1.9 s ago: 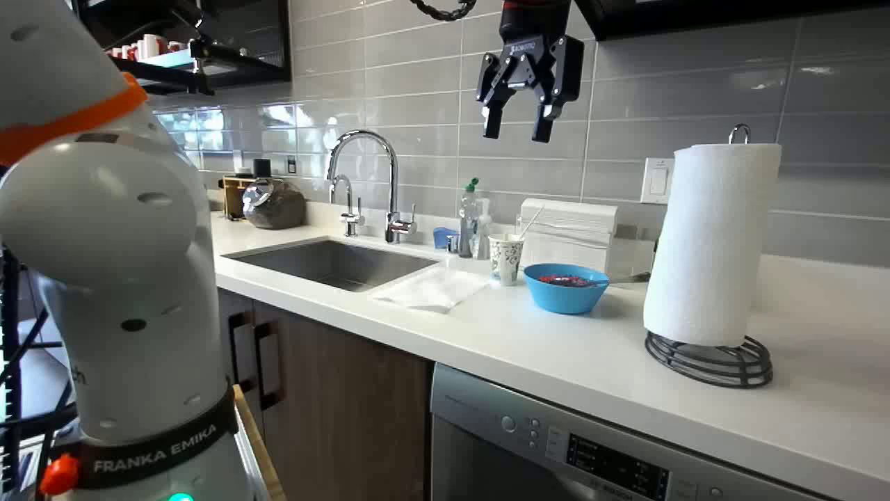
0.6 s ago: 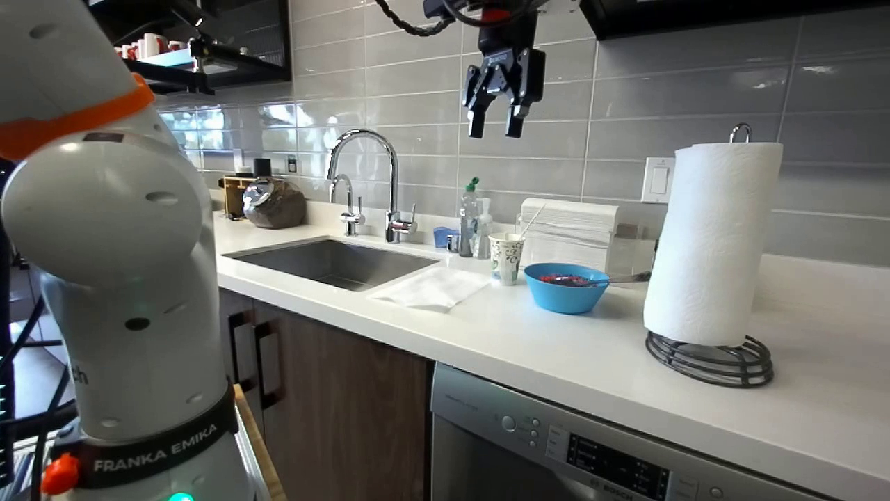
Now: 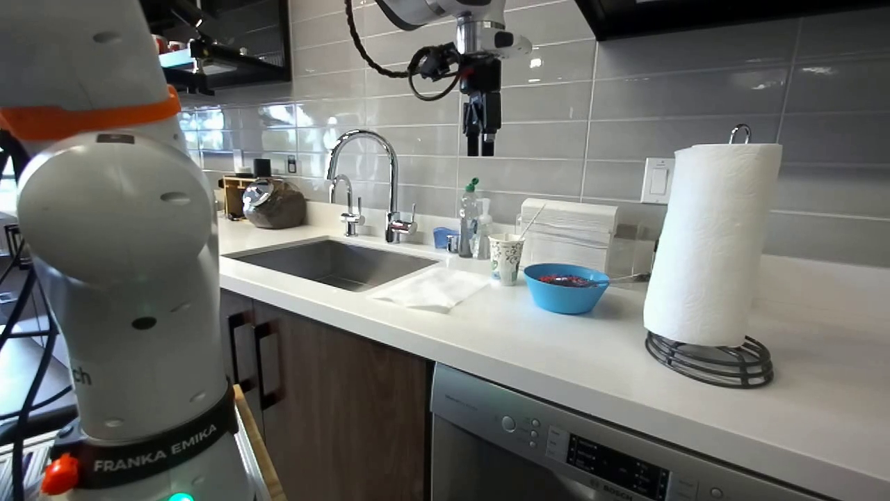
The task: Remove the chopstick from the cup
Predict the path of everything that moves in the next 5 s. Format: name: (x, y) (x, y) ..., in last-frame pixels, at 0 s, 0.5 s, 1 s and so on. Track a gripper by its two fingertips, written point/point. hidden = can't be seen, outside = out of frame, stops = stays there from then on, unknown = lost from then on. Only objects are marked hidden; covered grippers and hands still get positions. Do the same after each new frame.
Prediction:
gripper: (489, 157)/(474, 158) (502, 173)/(491, 173) (503, 170)/(493, 170) (505, 183)/(497, 183) (519, 199)/(509, 196) (532, 207)/(520, 203) (537, 213)/(529, 211) (540, 215)/(533, 214) (541, 218)/(537, 217) (540, 217)/(539, 217) (538, 211)/(537, 211)

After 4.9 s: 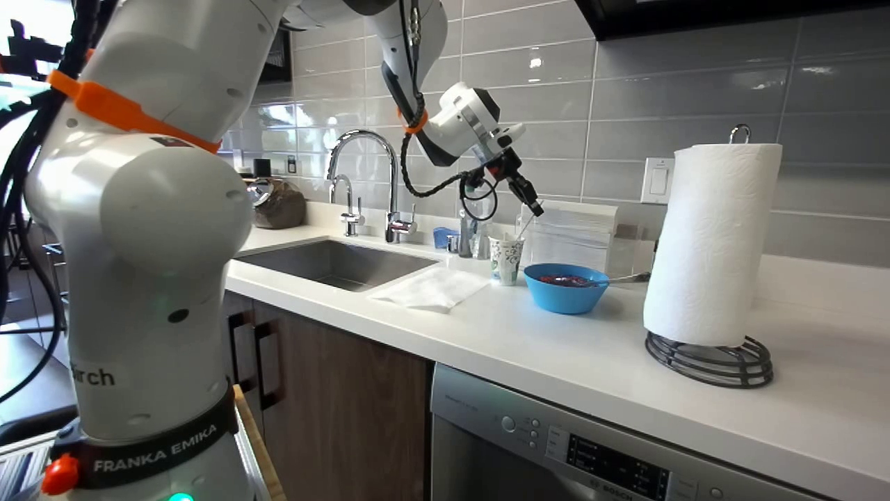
light wooden chopstick: (517, 239) (517, 223) (517, 207) (516, 192) (494, 199) (471, 206) (450, 214) (439, 231) (435, 239) (427, 252) (413, 273)
gripper: (539, 214)/(539, 213) (539, 200)/(538, 200) (539, 182)/(538, 182) (537, 151)/(536, 151) (514, 143)/(513, 144) (490, 160)/(488, 161) (473, 188)/(472, 189) (459, 216)/(457, 217) (459, 218)/(457, 218) (447, 236)/(445, 236) (436, 259)/(434, 259)

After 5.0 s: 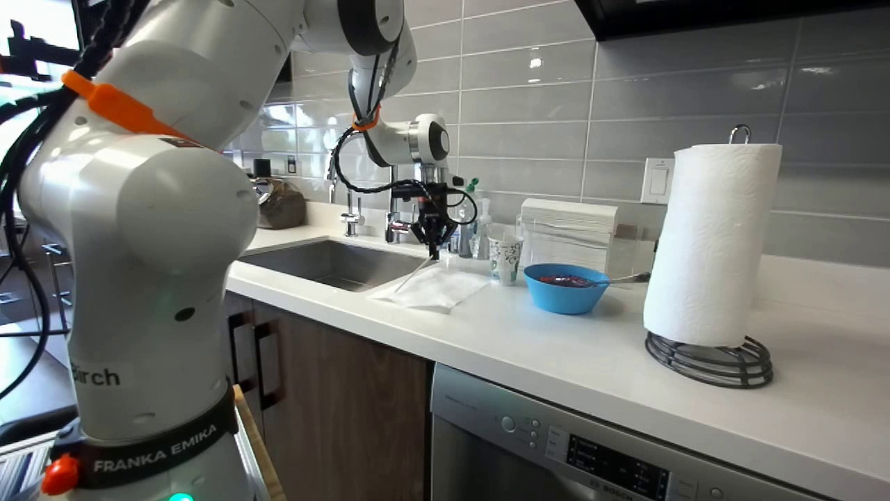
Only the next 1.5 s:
gripper: (436, 259)/(434, 259) (438, 267)/(430, 267) (448, 254)/(424, 254) (438, 211)/(410, 213)

